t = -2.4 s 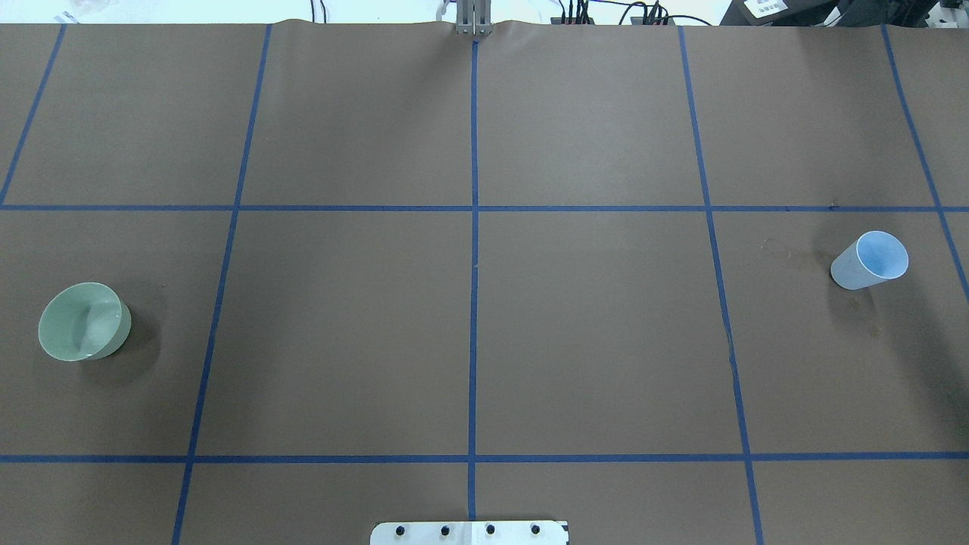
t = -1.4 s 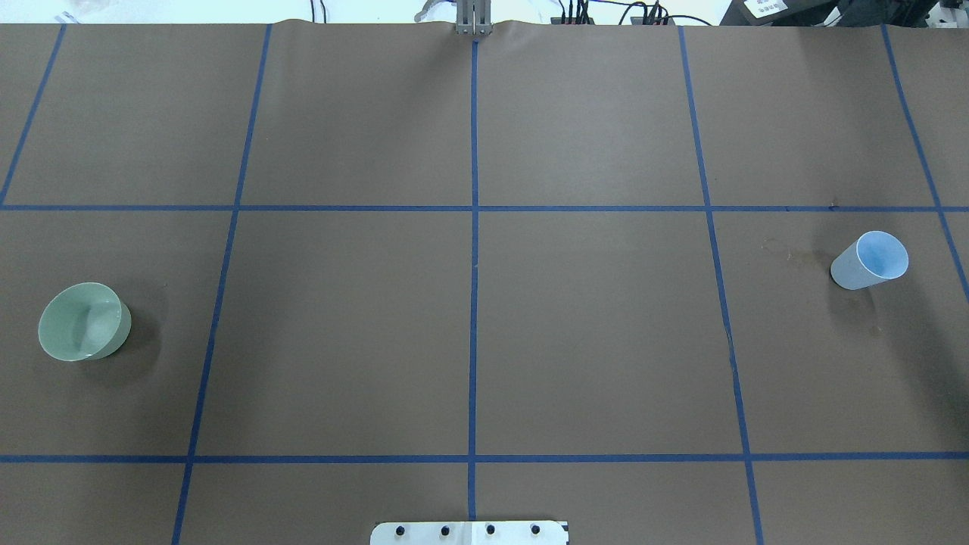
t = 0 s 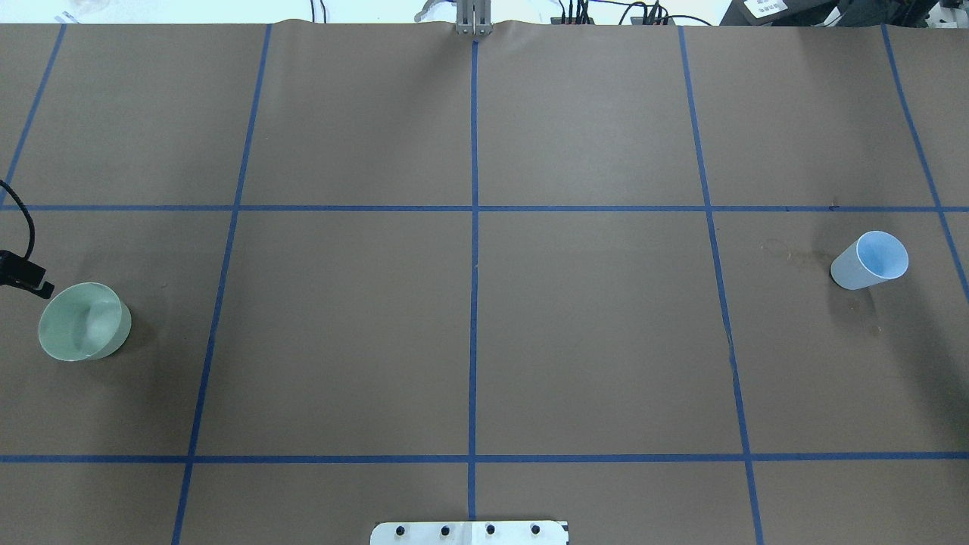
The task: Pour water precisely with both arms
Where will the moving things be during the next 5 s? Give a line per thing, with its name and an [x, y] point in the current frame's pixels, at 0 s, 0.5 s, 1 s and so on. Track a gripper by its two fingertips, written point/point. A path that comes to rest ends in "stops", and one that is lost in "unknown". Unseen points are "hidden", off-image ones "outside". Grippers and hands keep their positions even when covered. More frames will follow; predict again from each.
pale green bowl: [85, 321] [85, 321] [85, 321] [103, 308] [184, 268] [342, 269] [451, 292] [466, 299] stops
robot's left gripper: outside/[48, 294] [13, 310]/[66, 314] [31, 317]/[69, 321] [60, 316]/[61, 316] [142, 265]/[143, 265] [321, 283]/[323, 283] [417, 301]/[418, 300] [429, 307]/[430, 306] [431, 308]/[433, 308] [432, 309]/[434, 308] [429, 315]/[448, 312]

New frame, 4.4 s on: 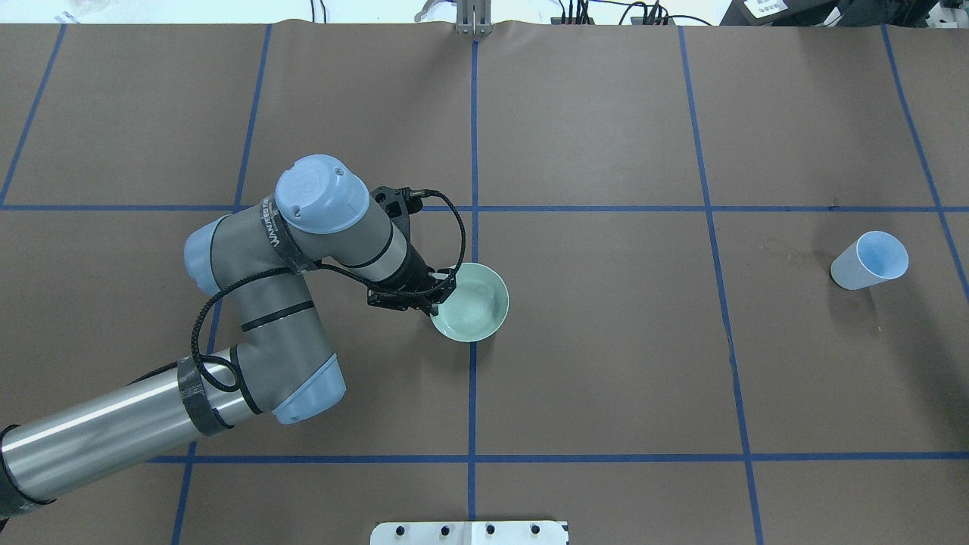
robot's left gripper: [432, 308]/[433, 308] [433, 312]/[439, 311] [425, 314]/[465, 307] [386, 294]/[441, 282] [357, 293]/[412, 281] stops
robot's right gripper: outside outside outside outside [933, 242]/outside [908, 270]/[943, 246] [903, 284]/[940, 258] [887, 295]/[925, 267] [869, 297]/[908, 268] [850, 291]/[888, 263] [843, 285]/[882, 257]

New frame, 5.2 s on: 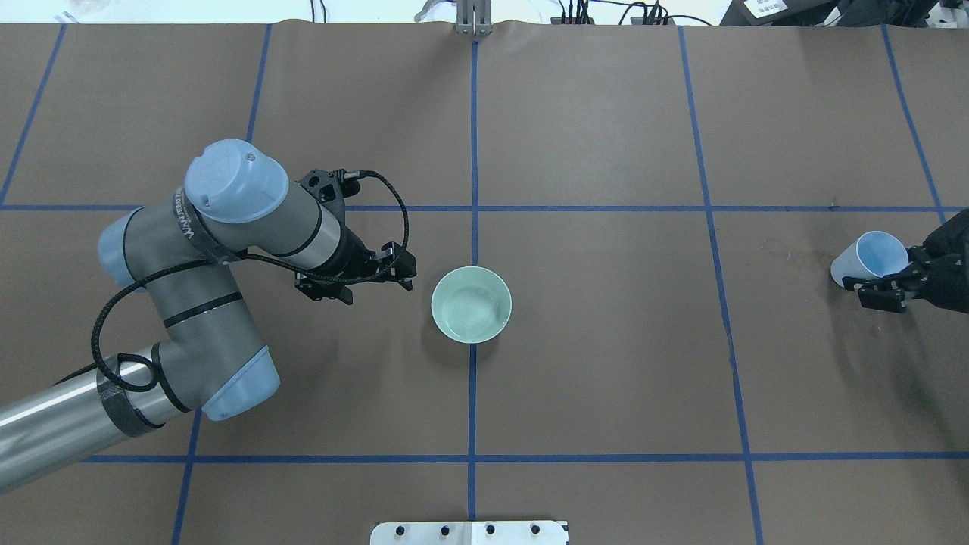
light blue cup: [869, 260] [870, 259] [869, 259] [869, 259] [869, 259] [859, 254] [804, 216] [708, 176] [604, 219] [553, 253] [543, 267]
robot's left gripper: [353, 296]/[407, 284] [353, 296]/[407, 284] [353, 296]/[407, 284] [353, 296]/[407, 283] [353, 296]/[407, 284] [354, 296]/[408, 284] [353, 291]/[407, 279] [319, 271]/[372, 258] [253, 252]/[306, 242] [220, 244]/[272, 237] [214, 244]/[266, 236]
robot's right gripper: [843, 282]/[882, 254] [845, 276]/[886, 248] [843, 272]/[884, 248] [839, 268]/[879, 246] [839, 267]/[878, 245] [832, 258]/[862, 240] [789, 226]/[818, 210] [692, 176]/[727, 159] [573, 221]/[612, 199] [529, 273]/[562, 241] [518, 285]/[543, 248]

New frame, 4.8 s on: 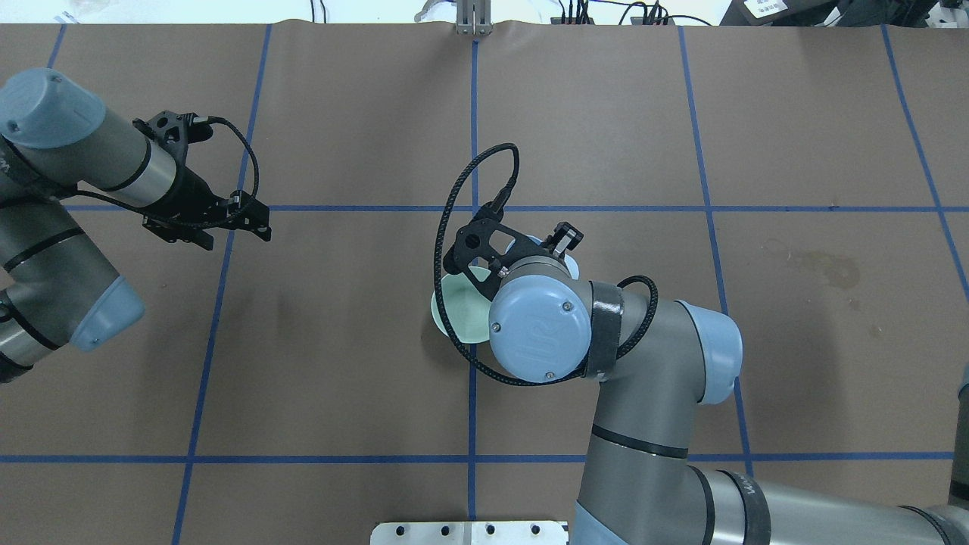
light blue cup: [548, 265] [537, 269] [529, 277] [525, 287] [521, 290] [521, 291] [522, 290] [529, 286] [565, 272] [631, 240] [734, 213]
robot's right gripper: [520, 281]/[549, 246] [514, 288]/[534, 249] [516, 291]/[529, 251] [514, 303]/[522, 262] [510, 309]/[513, 267] [511, 308]/[510, 267] [518, 309]/[515, 267] [511, 306]/[510, 264] [535, 294]/[555, 255] [596, 246]/[638, 219] [722, 217]/[769, 207]

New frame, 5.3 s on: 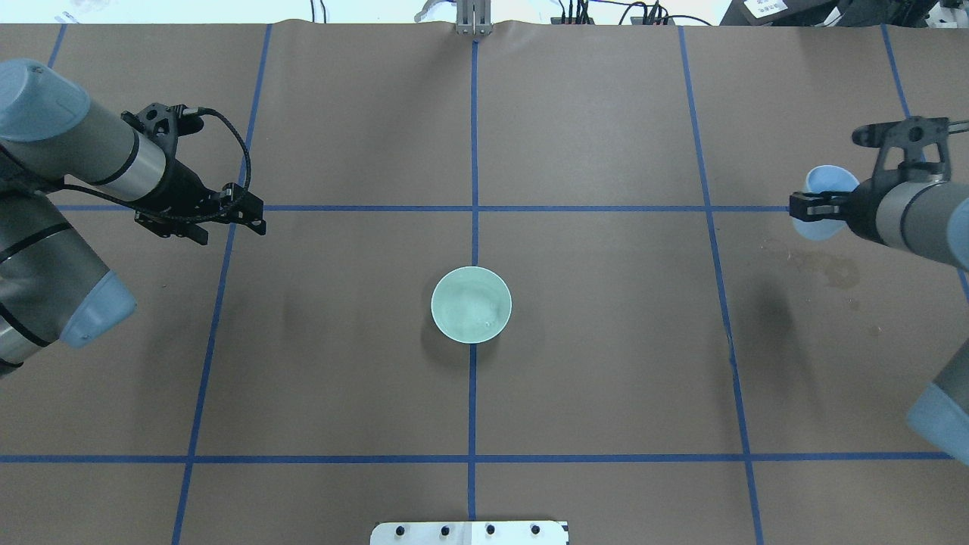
light blue cup: [825, 203] [880, 206] [896, 233] [880, 244] [870, 254] [869, 259] stops
robot's left gripper: [209, 238]/[262, 229] [208, 235]/[261, 227] [208, 235]/[261, 226] [206, 236]/[259, 227] [206, 236]/[259, 227] [206, 235]/[259, 226] [206, 234]/[260, 225] [211, 235]/[264, 225] [282, 261]/[336, 247] [379, 314]/[435, 302] [411, 325]/[462, 316]
robot's right gripper: [802, 199]/[850, 195] [853, 201]/[897, 204] [871, 226]/[911, 228] [848, 244]/[887, 243] [843, 249]/[881, 248] [840, 251]/[892, 250] [849, 254]/[901, 253] [866, 255]/[919, 253] [903, 235]/[957, 232] [939, 194]/outside [938, 192]/outside

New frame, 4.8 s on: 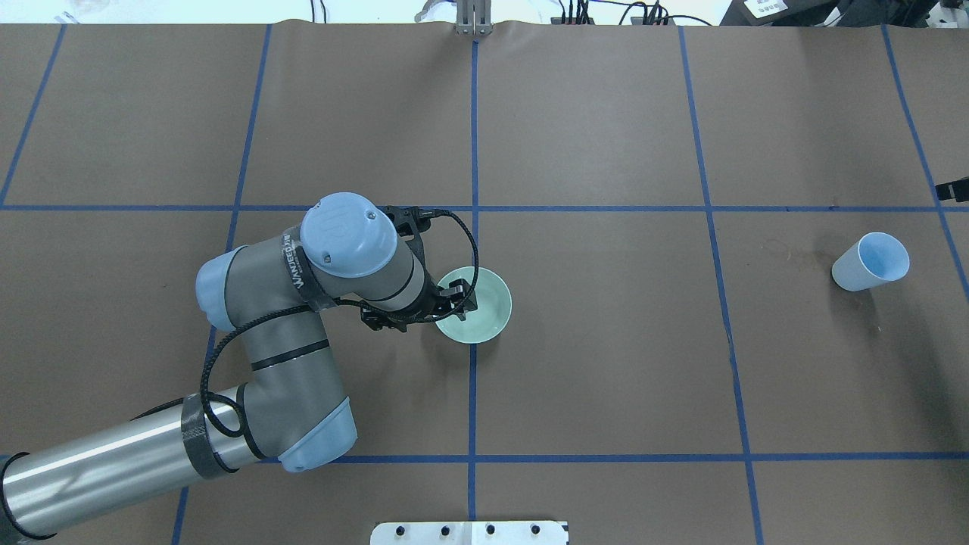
pale green bowl: [471, 304] [471, 304] [472, 308] [438, 301] [292, 297] [161, 292] [81, 285] [73, 287] stops
robot's left gripper: [404, 323]/[459, 312] [414, 326]/[458, 318] [432, 324]/[440, 322] [414, 307]/[415, 307] [258, 300]/[259, 300] [107, 290]/[108, 290] [52, 284]/[53, 285] [43, 286]/[44, 286] [12, 271]/[33, 272] outside outside
robot's right gripper: [939, 193]/outside [937, 191]/outside [940, 189]/outside [940, 186]/outside [938, 185]/outside [937, 182]/outside [937, 180]/outside [937, 180]/outside [936, 180]/outside [952, 169]/outside outside

